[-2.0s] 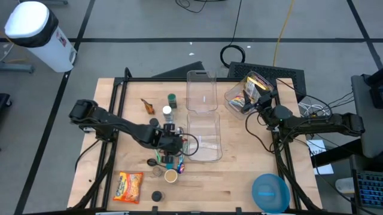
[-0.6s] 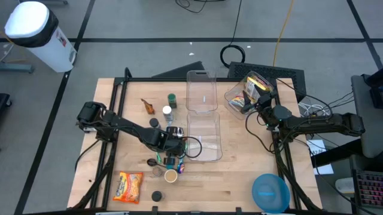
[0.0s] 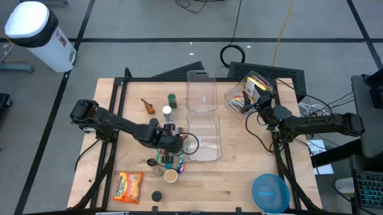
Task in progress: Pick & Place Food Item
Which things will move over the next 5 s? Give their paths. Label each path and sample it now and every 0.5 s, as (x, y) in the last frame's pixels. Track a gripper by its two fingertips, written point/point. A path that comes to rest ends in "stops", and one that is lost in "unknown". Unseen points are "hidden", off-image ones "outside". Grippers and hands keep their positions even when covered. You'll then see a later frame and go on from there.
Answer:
red and white snack bag: (177, 143) (182, 141) (191, 145) (194, 142) (195, 144) (195, 143) (195, 142) (196, 142) (203, 142) (221, 119) (240, 94)
robot's left gripper: (177, 144)/(177, 144) (176, 130)/(176, 130) (189, 142)/(189, 142) (192, 139)/(192, 139) (193, 139)/(193, 139) (193, 139)/(193, 139) (193, 139)/(193, 139) (193, 138)/(193, 139) (191, 129)/(192, 136) (185, 116)/(188, 126) (187, 116)/(189, 126)
robot's right gripper: (243, 90)/(254, 85) (243, 90)/(254, 85) (232, 104)/(236, 94) (213, 135)/(212, 121) (206, 143)/(203, 130) (207, 144)/(203, 130) (206, 140)/(204, 133) (206, 139)/(206, 139) (208, 138)/(208, 138) (220, 107)/(220, 107) (247, 89)/(247, 89)

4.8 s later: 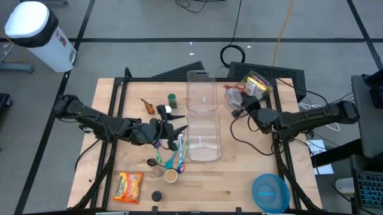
red and white snack bag: (234, 96) (249, 90) stops
robot's left gripper: (186, 116)/(188, 125) (187, 115)/(190, 124) (188, 115)/(190, 125) (187, 115)/(190, 125) (188, 116)/(190, 125) (187, 116)/(190, 125) (187, 116)/(190, 125) (164, 132)/(165, 141) (139, 166)/(138, 173) (139, 170)/(139, 177) (135, 169)/(136, 176)
robot's right gripper: (241, 90)/(241, 90) (256, 89)/(256, 89) (259, 92)/(259, 92) (258, 90)/(259, 90) (253, 89)/(263, 87) (245, 90)/(256, 86) (230, 116)/(232, 105) (230, 120)/(231, 109) stops

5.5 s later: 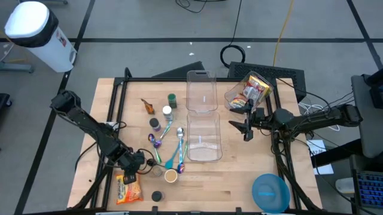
orange Cheetos bag: (129, 188) (133, 175) (139, 160) (150, 143) (150, 143) (150, 143) (150, 143) (151, 142) (152, 140) (157, 130) (181, 131)
robot's left gripper: (134, 171)/(135, 174) (134, 170)/(134, 170) (141, 153)/(141, 153) (146, 144)/(146, 145) (134, 132)/(137, 139) (138, 129)/(143, 136) (142, 130)/(147, 136) (144, 132)/(145, 133) (148, 133)/(148, 133) (151, 126)/(151, 126) (179, 123)/(179, 123)
robot's right gripper: (229, 120)/(230, 110) (229, 120)/(230, 110) (229, 120)/(230, 110) (229, 120)/(230, 110) (229, 122)/(229, 111) (228, 123)/(229, 112) (228, 123)/(229, 112) (228, 123)/(229, 112) (228, 123)/(229, 112) (229, 125)/(229, 115) (220, 128)/(220, 117)

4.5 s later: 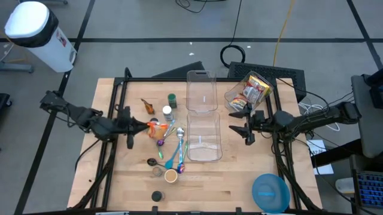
orange Cheetos bag: (157, 130) (181, 131) (191, 120) (191, 123) (194, 124) (201, 124) (216, 115) (238, 97) (245, 94) stops
robot's left gripper: (151, 126)/(151, 126) (179, 123)/(179, 123) (186, 115)/(186, 115) (186, 117)/(186, 117) (186, 117)/(187, 117) (187, 121)/(187, 125) (182, 117)/(184, 129) stops
robot's right gripper: (229, 125)/(229, 115) (220, 128)/(220, 117) (199, 131)/(201, 118) (198, 129)/(200, 118) (199, 123)/(199, 121) (200, 122)/(200, 122) (223, 103)/(223, 103) (247, 91)/(247, 91) (254, 90)/(254, 90) (254, 94)/(254, 94) (253, 92)/(261, 90)

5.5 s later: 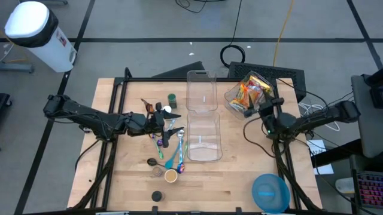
robot's left gripper: (182, 116)/(184, 127) (181, 117)/(183, 128) (153, 97)/(160, 104) (144, 100)/(152, 103) (141, 101)/(149, 103) (146, 102)/(154, 105) (149, 105)/(156, 109) (148, 105)/(156, 108) (151, 107)/(158, 111) (147, 105)/(154, 110) (149, 107)/(152, 109)
robot's right gripper: (249, 95)/(261, 90) (237, 116)/(244, 104) stops

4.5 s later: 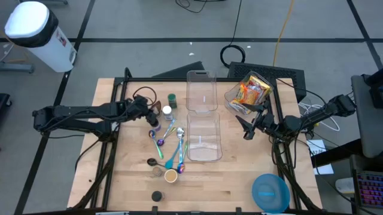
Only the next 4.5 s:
small brown snack packet: (156, 109) (156, 109) (154, 102) (164, 109) (181, 125) (191, 135) (192, 133) stops
robot's left gripper: (147, 105)/(154, 110) (149, 107)/(152, 109) (151, 103)/(151, 103) (158, 109)/(158, 109) (174, 125)/(174, 125) (186, 133)/(186, 133) (187, 130)/(187, 130) (186, 130)/(186, 131) (186, 130)/(187, 132) (182, 119)/(185, 129)
robot's right gripper: (236, 115)/(242, 104) (236, 115)/(242, 104) (236, 115)/(242, 104) (234, 117)/(240, 106) (218, 126)/(223, 114) (202, 135)/(203, 123) (195, 137)/(195, 125) (193, 133)/(193, 127) (193, 131)/(193, 131) (197, 130)/(197, 130)

